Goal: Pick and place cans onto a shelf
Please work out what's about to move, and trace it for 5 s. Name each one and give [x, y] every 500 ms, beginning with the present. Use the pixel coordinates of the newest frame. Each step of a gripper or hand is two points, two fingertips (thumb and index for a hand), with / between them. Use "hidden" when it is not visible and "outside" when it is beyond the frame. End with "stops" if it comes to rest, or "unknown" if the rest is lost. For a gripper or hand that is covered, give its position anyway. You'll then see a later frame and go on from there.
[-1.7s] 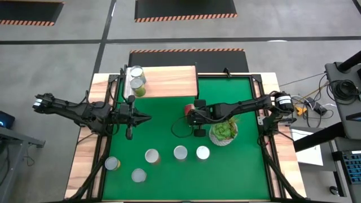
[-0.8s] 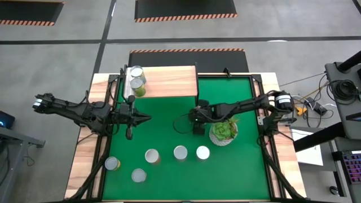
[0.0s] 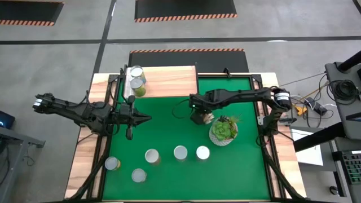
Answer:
red and orange can: [206, 116] [209, 115] [211, 115] [199, 118] [184, 121] [185, 120] [185, 120] [185, 120] [184, 121] [184, 121] [188, 125]
robot's left gripper: [151, 117]/[151, 117] [151, 117]/[151, 117] [151, 117]/[151, 117] [151, 117]/[151, 117] [162, 122]/[162, 122] [173, 124]/[173, 128] [174, 114]/[178, 128] [180, 114]/[183, 129] [181, 116]/[184, 128] [181, 117]/[184, 129] [178, 124]/[179, 137]
robot's right gripper: [198, 114]/[202, 109] [202, 115]/[210, 107] [203, 116]/[209, 109] [189, 119]/[193, 109] [179, 126]/[180, 113] [180, 125]/[181, 112] [180, 125]/[181, 112] [180, 127]/[180, 114] [179, 127]/[180, 113] [178, 127]/[179, 111] [191, 125]/[191, 108]

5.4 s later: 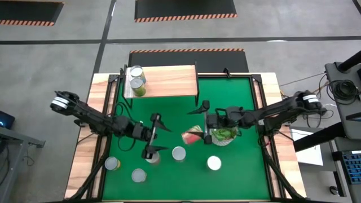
red and orange can: [192, 135] [196, 141] [197, 141] [198, 140] [198, 140] [198, 135] [185, 118] [165, 97] [160, 89] [159, 86] [160, 86]
robot's left gripper: [171, 132]/[168, 147] [171, 123]/[170, 137] [165, 119]/[165, 132] [161, 119]/[161, 132] [161, 120]/[161, 132] [157, 116]/[157, 129] [147, 111]/[146, 126] [141, 110]/[139, 123] stops
robot's right gripper: [187, 131]/[186, 115] [189, 128]/[191, 114] [195, 142]/[198, 130] [194, 143]/[199, 132] [192, 145]/[197, 133] [192, 142]/[196, 133] [176, 123]/[180, 112] [154, 95]/[160, 84] [152, 89]/[158, 80] [154, 88]/[161, 79] [155, 88]/[162, 78]

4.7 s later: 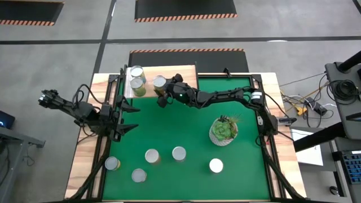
robot's left gripper: [140, 110]/[138, 124] [140, 111]/[138, 124] [140, 111]/[138, 124] [140, 111]/[138, 124] [140, 111]/[138, 124] [140, 111]/[138, 124] [142, 109]/[141, 122] [135, 108]/[140, 115] [126, 103]/[126, 103] [122, 97]/[122, 97] [123, 102]/[123, 102]
robot's right gripper: [155, 89]/[162, 79] [157, 88]/[164, 77] [167, 89]/[172, 79] [167, 82]/[167, 82] [164, 80]/[164, 79] [162, 82]/[162, 82] [167, 85]/[167, 85] [174, 103]/[174, 103] [174, 108]/[174, 107] [175, 108]/[175, 108] [177, 109]/[177, 109]

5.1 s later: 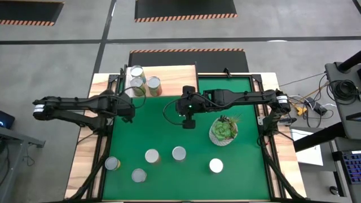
robot's left gripper: [123, 103]/[123, 103] [122, 100]/[122, 100] [119, 97]/[119, 97] [122, 99]/[122, 99] [134, 108]/[134, 108] [134, 110]/[134, 110] [131, 103]/[131, 103] [125, 95]/[125, 95] [127, 98]/[127, 98] [129, 99]/[129, 99] [134, 105]/[134, 105]
robot's right gripper: [177, 109]/[177, 109] [178, 109]/[178, 109] [180, 110]/[180, 110] [181, 111]/[181, 111] [178, 116]/[178, 116] [171, 106]/[171, 106] [174, 98]/[174, 98] [174, 99]/[174, 99] [178, 98]/[178, 98] [180, 95]/[181, 95] [179, 106]/[179, 105]

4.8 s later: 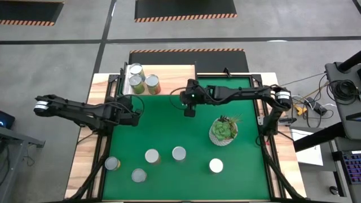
orange-labelled can: [152, 157] [152, 157] [152, 157] [154, 156] [162, 151] [163, 151] [163, 151] [163, 151] [163, 152] [164, 146] [170, 120]
robot's left gripper: [131, 101]/[131, 101] [137, 118]/[137, 118] [140, 150]/[140, 150] [147, 161]/[147, 161] [156, 155]/[156, 155] [157, 153]/[157, 153] [148, 127]/[148, 127] [148, 127]/[148, 127] [148, 127]/[148, 127] [148, 127]/[148, 127] [145, 121]/[145, 121]
robot's right gripper: [180, 99]/[180, 99] [178, 118]/[178, 118] [175, 132]/[175, 132] [174, 137]/[174, 136] [174, 140]/[174, 139] [169, 148]/[168, 136] [162, 155]/[161, 140] [165, 157]/[166, 142] [164, 155]/[164, 145] [166, 156]/[164, 145] [175, 124]/[174, 111]

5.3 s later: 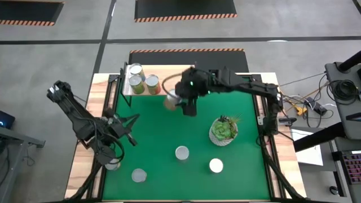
orange-labelled can: [173, 100] [173, 79] [172, 76] [171, 76] [171, 76] [172, 76] [172, 76] [172, 76] [168, 77] [162, 78] [160, 78]
human hand: outside outside [195, 201]/[199, 195] [195, 202]/[199, 195] [196, 202]/[199, 195] [198, 202]/[202, 197] [202, 202]/[205, 198] outside outside outside outside
robot's right gripper: [176, 104]/[176, 92] [176, 81]/[176, 71] [174, 79]/[174, 69] [174, 79]/[174, 69] [174, 79]/[174, 69] [173, 79]/[175, 68] [174, 77]/[176, 65] [181, 74]/[182, 70] [171, 70]/[171, 70] [168, 71]/[168, 71] [168, 76]/[168, 76]

